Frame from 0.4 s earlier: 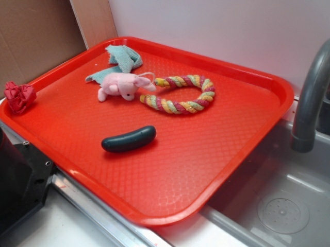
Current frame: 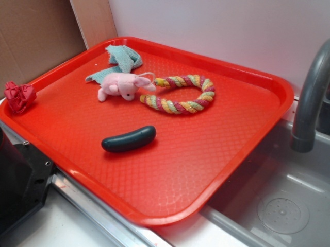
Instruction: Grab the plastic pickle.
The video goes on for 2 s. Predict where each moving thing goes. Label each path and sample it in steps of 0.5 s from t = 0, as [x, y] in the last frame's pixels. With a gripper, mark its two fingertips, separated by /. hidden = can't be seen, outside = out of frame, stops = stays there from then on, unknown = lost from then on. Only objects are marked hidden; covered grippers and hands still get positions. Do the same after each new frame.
robot's right gripper: outside [75, 62]/[93, 81] [119, 112]/[133, 138] [121, 135]/[133, 163] [121, 139]/[129, 157]

